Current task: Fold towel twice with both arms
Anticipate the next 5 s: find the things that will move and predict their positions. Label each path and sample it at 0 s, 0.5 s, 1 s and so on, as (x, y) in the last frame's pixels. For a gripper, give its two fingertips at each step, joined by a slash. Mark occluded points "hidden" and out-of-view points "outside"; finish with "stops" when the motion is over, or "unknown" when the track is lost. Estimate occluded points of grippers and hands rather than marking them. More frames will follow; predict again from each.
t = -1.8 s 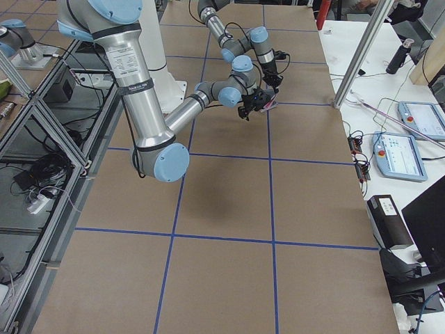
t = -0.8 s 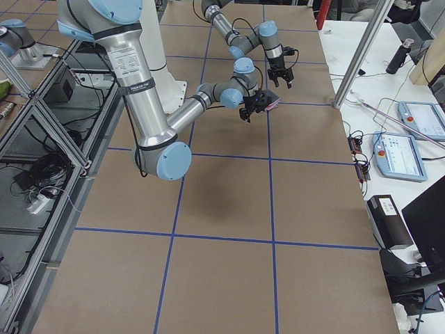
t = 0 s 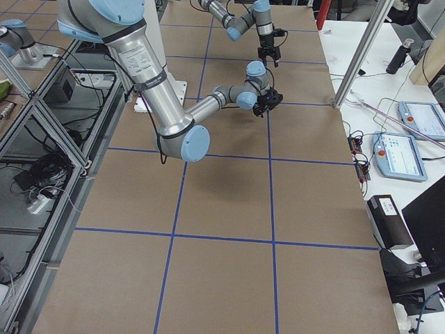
robot's left gripper: (265, 67)/(275, 68) (264, 57)/(274, 58) (264, 56)/(274, 57) (264, 57)/(274, 58) (264, 57)/(274, 58) (264, 57)/(274, 58) (264, 57)/(274, 58) (264, 57)/(274, 58) (264, 57)/(274, 58) (264, 58)/(274, 59) (266, 63)/(277, 64)
robot's right gripper: (274, 105)/(263, 116) (275, 100)/(267, 110) (274, 101)/(267, 111) (274, 103)/(268, 112) (272, 105)/(268, 111) (272, 107)/(269, 111) (270, 108)/(270, 108) (270, 104)/(270, 105) (269, 106)/(269, 106) stops

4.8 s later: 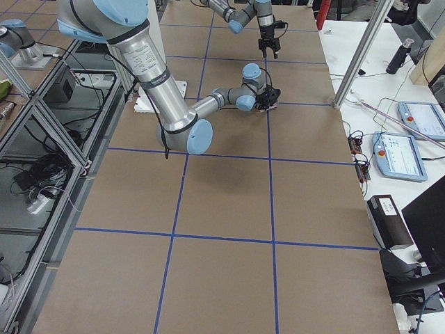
robot's left gripper: (265, 59)/(275, 60) (267, 67)/(277, 68) (274, 75)/(274, 75) (270, 84)/(270, 84) (269, 89)/(269, 89) (267, 92)/(267, 92) (266, 94)/(266, 94) (267, 94)/(267, 94) (272, 91)/(272, 91) stops

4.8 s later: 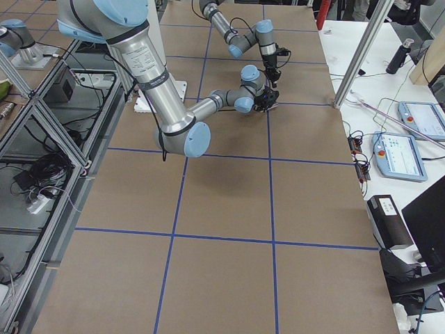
robot's left gripper: (274, 89)/(274, 89) (274, 88)/(274, 88) (276, 85)/(276, 85) (281, 72)/(282, 72) (280, 67)/(285, 67) stops
robot's right gripper: (266, 108)/(266, 109) (268, 104)/(263, 111) (266, 98)/(257, 111) (266, 98)/(255, 109) (264, 101)/(256, 109) (264, 102)/(256, 109) (262, 104)/(258, 107) stops

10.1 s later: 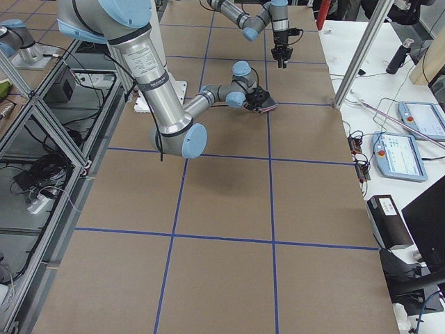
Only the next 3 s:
robot's left gripper: (279, 69)/(284, 69) (279, 69)/(284, 69) (281, 66)/(286, 67) (275, 47)/(284, 47) (265, 23)/(265, 27) (260, 3)/(257, 10) (256, 2)/(255, 8)
robot's right gripper: (260, 107)/(257, 110) (261, 106)/(254, 112) (266, 106)/(259, 112) (272, 113)/(262, 126) (274, 144)/(269, 161) (270, 179)/(271, 200) (265, 186)/(269, 208)

